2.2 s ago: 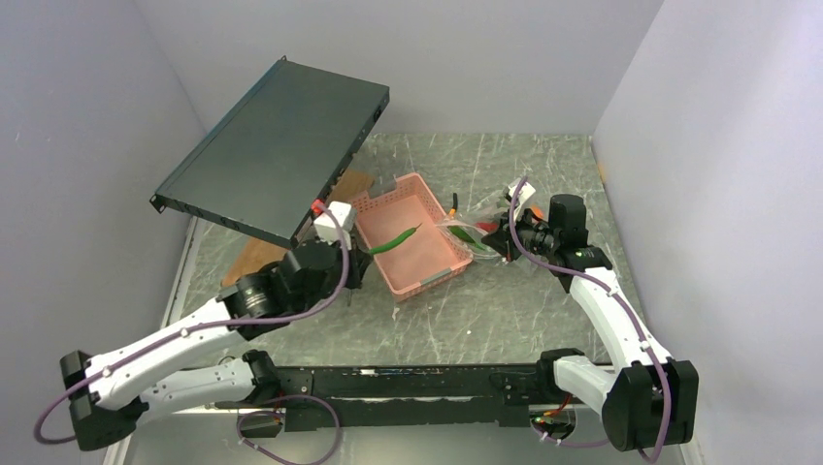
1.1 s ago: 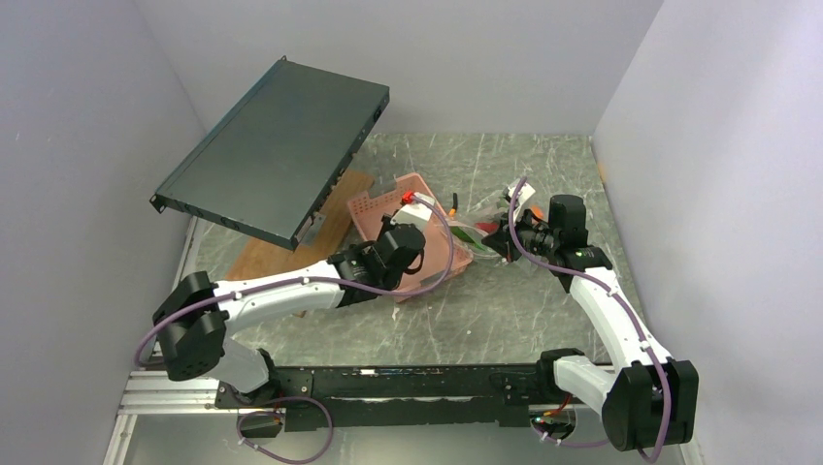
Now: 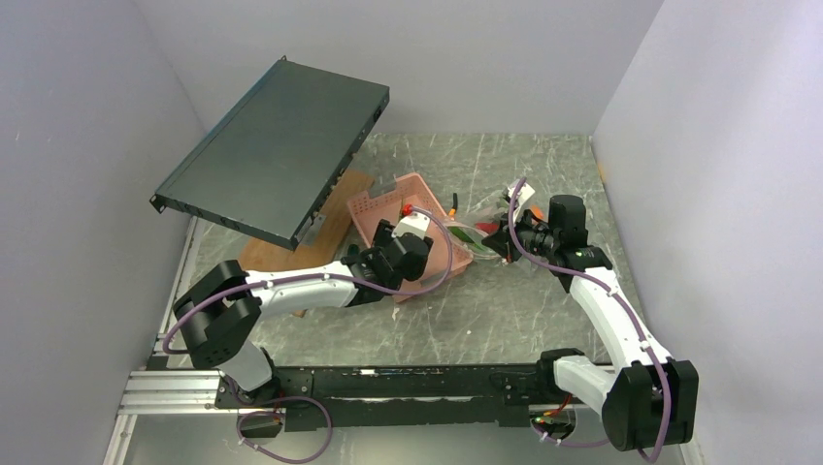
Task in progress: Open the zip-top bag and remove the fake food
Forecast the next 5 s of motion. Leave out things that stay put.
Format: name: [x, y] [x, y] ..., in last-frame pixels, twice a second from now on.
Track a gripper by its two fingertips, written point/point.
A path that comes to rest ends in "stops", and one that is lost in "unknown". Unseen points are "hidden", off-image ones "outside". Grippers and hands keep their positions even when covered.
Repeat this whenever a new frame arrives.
dark green cucumber: [480, 243] [480, 243] [482, 243] [487, 244] [492, 245] [494, 244] [495, 243] [493, 240] [491, 242] [494, 242] [498, 244]
clear dotted zip-top bag: [495, 231] [495, 231] [497, 232] [501, 234] [504, 236] [507, 236] [509, 236] [507, 238] [505, 239] [507, 239] [512, 240]
robot's left gripper: [387, 243]/[414, 254] [395, 250]/[427, 266] [422, 246]/[450, 266] [452, 229]/[474, 244] [460, 227]/[477, 238] [460, 229]/[475, 239] [451, 221]/[473, 233] [452, 227]/[456, 229] [455, 229]/[462, 232] [462, 229]/[473, 234] [455, 218]/[475, 226]

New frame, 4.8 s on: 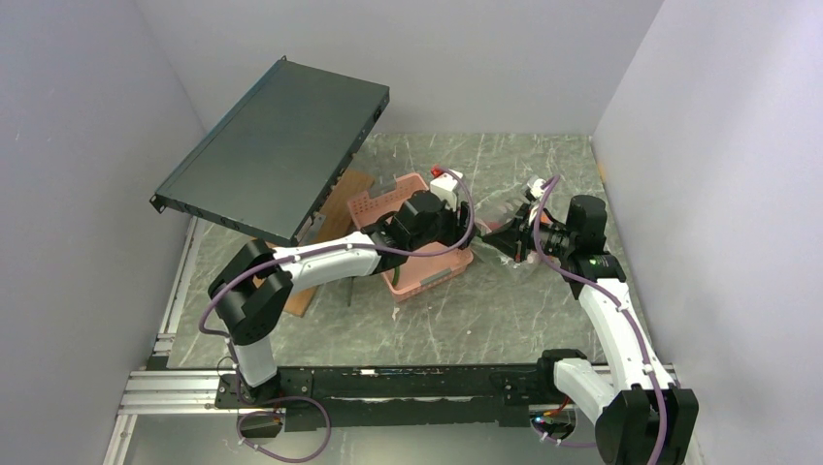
dark green cucumber: [496, 241] [501, 249] [507, 257] [512, 264] stops
clear dotted zip-top bag: [511, 238] [514, 244] [517, 251] [521, 258] stops
robot's left gripper: [457, 221]/[476, 229] [454, 221]/[467, 226] [460, 244]/[463, 246] [468, 292]/[476, 301] [476, 302]/[485, 310] [480, 299]/[490, 307] [485, 290]/[494, 298] [486, 284]/[495, 292] [487, 272]/[496, 280] [492, 268]/[500, 273] [476, 290]/[482, 295]
robot's right gripper: [483, 237]/[483, 237] [484, 237]/[484, 237] [498, 245]/[498, 245] [505, 301]/[505, 301] [504, 291]/[508, 284] [505, 281]/[512, 267] [504, 300]/[512, 283] [504, 282]/[504, 282] stops

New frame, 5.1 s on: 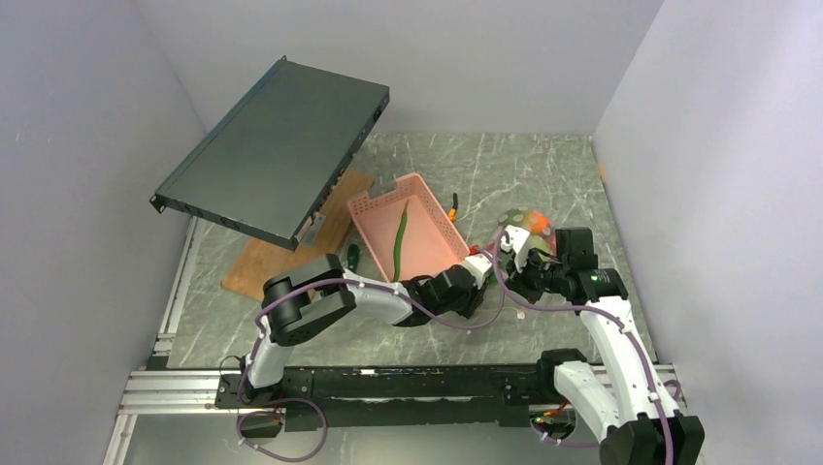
dark green cucumber: [511, 268] [507, 271] [508, 272] [514, 272] hidden hidden [513, 283] [509, 283] [505, 282] [501, 282] [485, 290]
orange toy fruit: [536, 222] [534, 222] [534, 224] [540, 231] [550, 237] [538, 234] [535, 231] [533, 231] [534, 233] stops
light green toy fruit: [538, 244] [538, 246] [539, 248] [543, 254] [550, 261] [550, 277] [551, 299] [541, 298] [537, 297] [534, 298] [525, 302]
robot's left gripper: [475, 295]/[481, 300] [466, 286]/[477, 295] [488, 276]/[497, 286] [493, 269]/[504, 282] [493, 271]/[504, 285] [489, 281]/[497, 289] [485, 290]/[492, 296] [487, 295]/[488, 296] [488, 297]/[489, 297] [480, 299]/[480, 300] [455, 303]/[456, 304]

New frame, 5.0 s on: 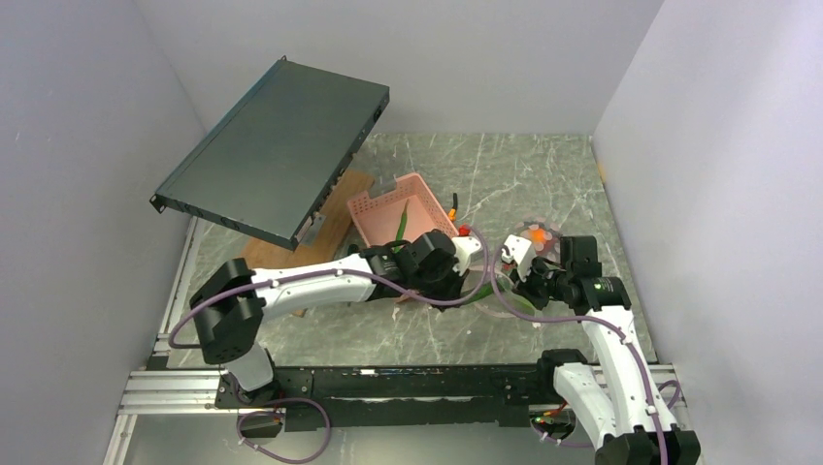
dark green cucumber: [486, 289] [466, 302] [442, 310] [426, 294] [409, 240] [410, 225] hidden hidden [409, 249] stops
robot's left gripper: [458, 302]/[458, 303] [427, 316]/[427, 316] [401, 327]/[401, 327] [382, 323]/[383, 323] [385, 277]/[386, 277] [396, 261]/[397, 261] [402, 259]/[404, 259] [388, 254]/[414, 258] [404, 273]/[432, 283] [460, 287]/[479, 310] [478, 282]/[490, 307]

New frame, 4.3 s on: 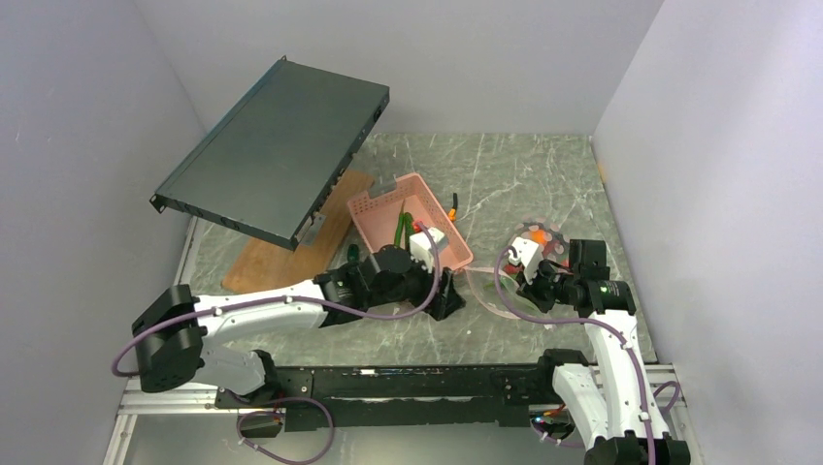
orange toy fruit: [539, 238] [539, 238] [539, 238] [539, 238] [539, 238] [541, 238] [542, 239] [543, 241] [544, 245] [544, 250] [544, 254]
robot's left gripper: [441, 283]/[464, 302] [471, 285]/[486, 311] [487, 276]/[497, 297] [491, 279]/[498, 294] [494, 286]/[498, 296] [489, 280]/[497, 297] [486, 274]/[498, 289] [486, 284]/[488, 286] [482, 294]/[482, 294] [468, 303]/[474, 310] [488, 298]/[496, 309]

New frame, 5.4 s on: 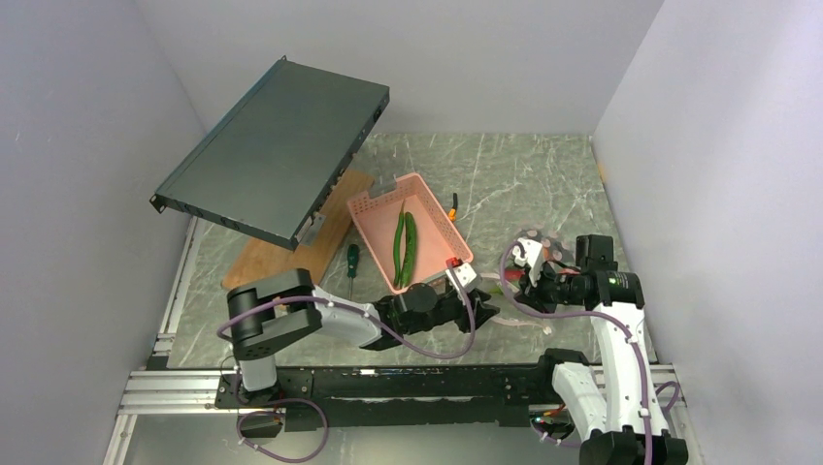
robot's left gripper: [491, 298]/[499, 310] [496, 293]/[503, 312] [502, 290]/[507, 303] [497, 276]/[505, 297] [500, 282]/[507, 298] [501, 289]/[502, 291] [490, 293]/[490, 293] [486, 301]/[486, 301] [488, 305]/[488, 305] [495, 296]/[495, 297] [487, 298]/[487, 298]

